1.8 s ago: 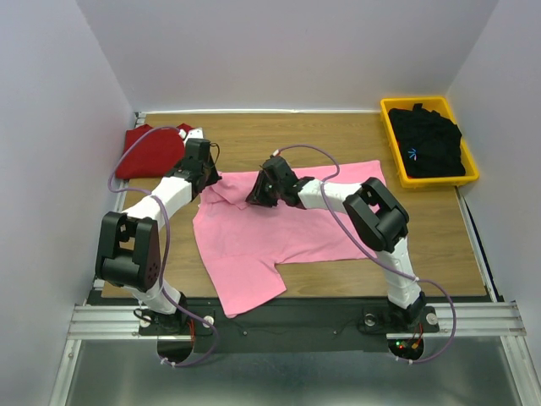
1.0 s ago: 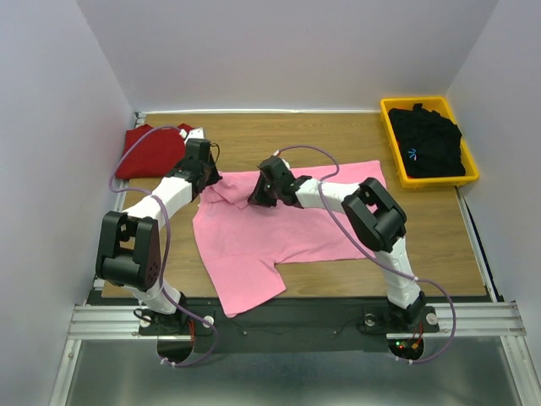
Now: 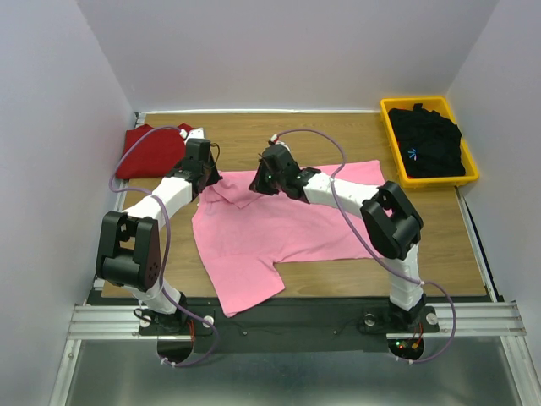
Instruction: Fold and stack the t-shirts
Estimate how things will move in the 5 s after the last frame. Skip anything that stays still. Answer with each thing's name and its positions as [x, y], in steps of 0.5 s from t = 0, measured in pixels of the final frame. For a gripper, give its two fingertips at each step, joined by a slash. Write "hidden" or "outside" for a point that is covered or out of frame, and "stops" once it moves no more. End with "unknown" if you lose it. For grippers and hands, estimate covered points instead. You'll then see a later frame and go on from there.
robot's left gripper: [214, 176]/[214, 176] [214, 176]/[214, 176] [214, 177]/[214, 177] [214, 177]/[214, 177] [214, 178]/[214, 178] [214, 185]/[214, 185] [218, 212]/[218, 212] [222, 226]/[222, 226] [223, 234]/[223, 234] [202, 215]/[217, 206] [196, 182]/[206, 176]
robot's right gripper: [250, 188]/[250, 188] [236, 207]/[244, 203] [237, 206]/[243, 200] [240, 206]/[243, 203] [242, 203]/[242, 203] [246, 194]/[246, 194] [253, 202]/[253, 202] [257, 211]/[257, 211] [262, 220]/[262, 220] [268, 215]/[279, 205] [335, 166]/[347, 167]

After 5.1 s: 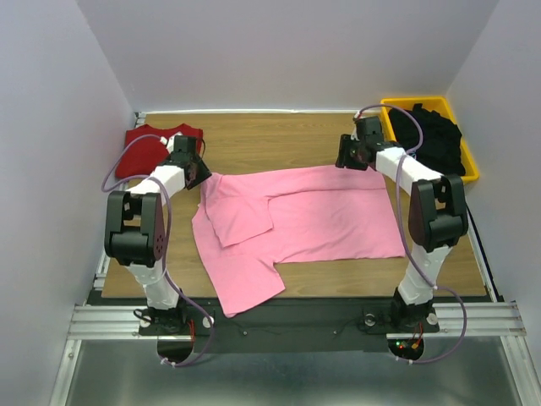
pink t-shirt: [287, 226] [287, 226] [287, 226] [288, 226] [288, 226] [287, 225] [284, 222] [278, 219] stops
robot's left gripper: [198, 181]/[206, 176] [201, 176]/[202, 175] [192, 182]/[192, 182] [190, 182]/[197, 176] [193, 175]/[203, 167] [200, 180]/[200, 180] [193, 176]/[193, 176] [191, 167]/[197, 163] [180, 166]/[194, 157] [194, 219]/[207, 211] [194, 221]/[206, 213]
robot's right gripper: [335, 165]/[346, 166] [344, 166]/[352, 169] [361, 166]/[368, 171] [367, 166]/[374, 171] [368, 162]/[375, 166] [367, 164]/[374, 167] [375, 162]/[380, 166] [378, 161]/[384, 165] [373, 153]/[379, 157] [366, 182]/[371, 186] [359, 165]/[364, 168]

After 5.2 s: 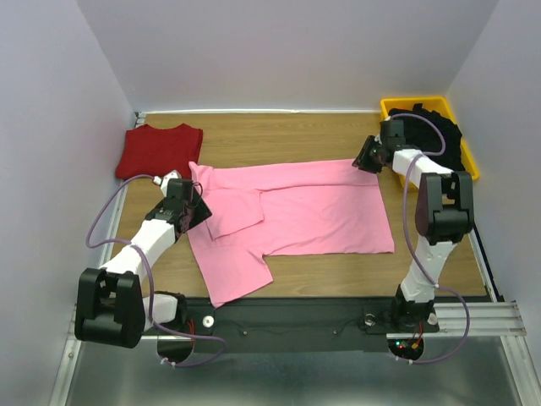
pink t-shirt: [278, 219] [286, 215] [298, 210] [298, 210] [298, 210] [298, 210] [298, 210] [297, 211] [295, 208] [293, 202] [291, 197]
robot's left gripper: [192, 221]/[207, 212] [197, 209]/[211, 201] [203, 212]/[217, 204] [210, 239]/[221, 234] [211, 241]/[220, 237] [214, 239]/[219, 237] [218, 237]/[218, 237] [211, 235]/[211, 235] [203, 230]/[203, 230] [202, 216]/[202, 216] [205, 209]/[205, 209]
robot's right gripper: [353, 164]/[359, 167] [365, 161]/[371, 164] [371, 157]/[383, 164] [386, 186]/[405, 197] [401, 219]/[419, 232] [405, 236]/[419, 250] [407, 239]/[418, 251] [413, 242]/[413, 242] [419, 223]/[419, 223] [413, 207]/[413, 207] [406, 199]/[406, 199]

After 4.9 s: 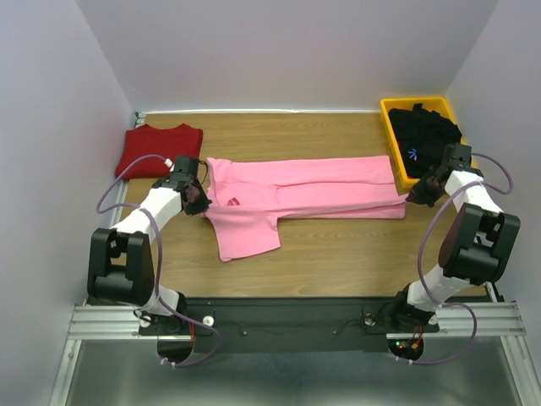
pink t-shirt: [292, 197] [290, 197] [290, 196] [290, 196] [290, 196] [290, 196] [290, 196] [296, 190] stops
robot's left gripper: [204, 209]/[204, 209] [203, 209]/[203, 209] [202, 208]/[202, 208] [184, 199]/[202, 189] [208, 238]/[224, 232] [214, 248]/[230, 243] [224, 246]/[225, 246] [226, 212]/[226, 212] [229, 174]/[229, 174] [234, 164]/[234, 164] [230, 161]/[230, 161]
robot's right gripper: [409, 199]/[409, 199] [402, 195]/[402, 195] [397, 194]/[397, 194] [359, 175]/[376, 183] [293, 216]/[301, 216] [272, 239]/[280, 239] [271, 242]/[273, 241] [265, 220]/[265, 220] [275, 183]/[275, 183] [276, 182]/[276, 182] [279, 175]/[279, 175]

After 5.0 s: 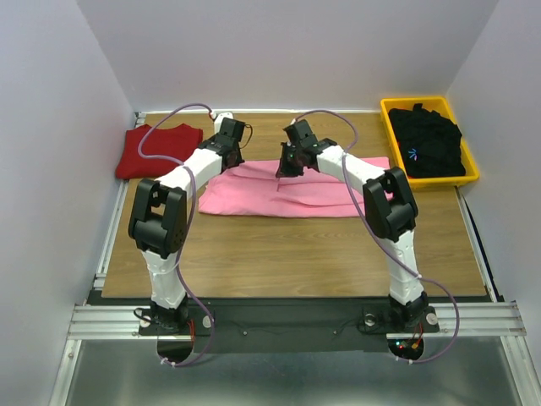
robot's left gripper: [230, 161]/[230, 161] [221, 171]/[238, 168] [206, 195]/[214, 192] [204, 212]/[209, 209] [203, 212]/[207, 210] [203, 213]/[207, 211] [203, 213]/[208, 211] [194, 211]/[212, 203] [215, 186]/[237, 178] [229, 179]/[247, 172] [235, 171]/[245, 167]
robot's right gripper: [279, 175]/[279, 175] [274, 176]/[287, 176] [255, 169]/[270, 160] [255, 180]/[268, 169] [260, 184]/[272, 172] [264, 180]/[277, 168] [276, 161]/[291, 152] [282, 168]/[301, 158] [315, 175]/[341, 167] [335, 178]/[364, 173] [339, 178]/[368, 174]

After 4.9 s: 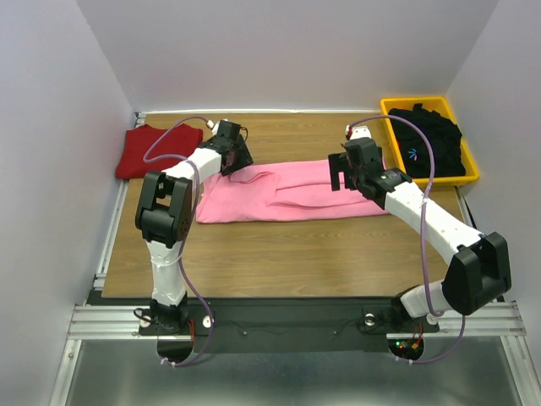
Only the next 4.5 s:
robot's left gripper: [235, 170]/[249, 164] [228, 174]/[236, 171] [213, 178]/[228, 170] [197, 196]/[215, 189] [195, 205]/[213, 199] [195, 205]/[214, 199] [197, 205]/[215, 198] [207, 204]/[216, 201] [199, 211]/[207, 207] [196, 196]/[214, 188]
robot's right gripper: [338, 178]/[368, 174] [339, 178]/[368, 174] [334, 184]/[361, 179] [307, 209]/[323, 207] [304, 211]/[314, 211] [306, 194]/[316, 194] [328, 175]/[341, 176] [378, 200]/[389, 206] [394, 211]/[400, 216] [381, 194]/[392, 200]

